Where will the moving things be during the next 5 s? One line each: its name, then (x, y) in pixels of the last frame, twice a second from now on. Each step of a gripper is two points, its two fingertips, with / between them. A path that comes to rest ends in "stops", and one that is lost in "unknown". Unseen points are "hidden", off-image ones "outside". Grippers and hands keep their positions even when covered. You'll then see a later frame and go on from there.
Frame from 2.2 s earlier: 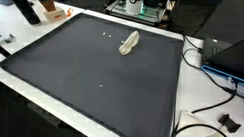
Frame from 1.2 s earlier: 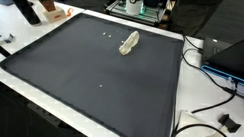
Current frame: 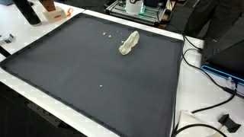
blue measuring spoon: hidden hidden hidden hidden hidden (100, 4) (112, 10) (117, 17) (116, 20) (116, 21) (116, 22)
gripper: outside outside outside outside outside outside (104, 3)/outside (108, 12)/(113, 4) (108, 15)/(112, 7) (108, 16)/(112, 8) (108, 17)/(112, 11)

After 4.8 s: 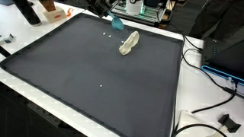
blue measuring spoon: (116, 22) (116, 23) (116, 21) (108, 20) (101, 19) (94, 20) (93, 19) (97, 16) (100, 17) (104, 18) (109, 19)
gripper: (108, 16)/(112, 9) (108, 17)/(114, 11) (108, 14)/(115, 10) (106, 12)/(114, 10) (98, 9)/(107, 11) (93, 10)/(101, 14) (92, 9)/(101, 14) (96, 7)/(104, 13) (103, 8)/(109, 16) (108, 12)/(114, 21) (114, 15)/(118, 24)

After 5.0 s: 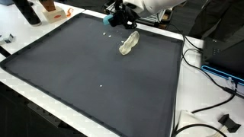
blue measuring spoon: (109, 19) (110, 23) (111, 24) (111, 24) (110, 23) (110, 21) (114, 20) (119, 19) (123, 18) (127, 16) (128, 16)
gripper: (114, 15)/(118, 24) (116, 18)/(120, 27) (117, 19)/(123, 27) (116, 19)/(122, 26) (113, 16)/(121, 23) (113, 12)/(122, 18) (116, 8)/(126, 13) (120, 5)/(131, 8) (124, 3)/(134, 4) (126, 2)/(137, 1) (126, 2)/(137, 1)

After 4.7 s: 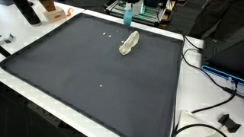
blue measuring spoon: (128, 16) (128, 16) (128, 16) (128, 17) (130, 19) (129, 23) (124, 33) (122, 36) (122, 39) (122, 42) (123, 45)
gripper: (126, 2)/(137, 1) (126, 2)/(137, 1) (126, 2)/(137, 2) (124, 4)/(135, 1) (122, 8)/(131, 0) (119, 16)/(125, 6) (114, 28)/(119, 19) (114, 32)/(117, 25) (114, 36)/(115, 29) (114, 39)/(115, 33) (114, 42)/(115, 37)

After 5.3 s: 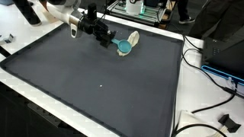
blue measuring spoon: (123, 45) (123, 45) (123, 45) (123, 46) (123, 46) (124, 46) (125, 45) (127, 40) (127, 29) (125, 17) (118, 12)
gripper: (114, 42)/(115, 38) (114, 43)/(115, 38) (113, 43)/(115, 38) (113, 43)/(115, 38) (114, 43)/(116, 39) (114, 43)/(117, 38) (116, 41)/(119, 37) (118, 36)/(122, 30) (118, 23)/(124, 15) (116, 8)/(124, 1) outside

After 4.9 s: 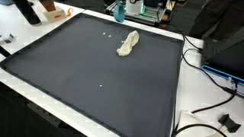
blue measuring spoon: (119, 12) (111, 9) (110, 8) (110, 10) (108, 17) (103, 18) (102, 20) (101, 19) (103, 20) (106, 21) (110, 24)
gripper: outside outside outside outside (106, 5)/(114, 11) (103, 9)/(109, 16) (104, 13)/(109, 21) (104, 13)/(110, 21) (107, 14)/(112, 22) (110, 16)/(116, 24) (113, 20)/(120, 27)

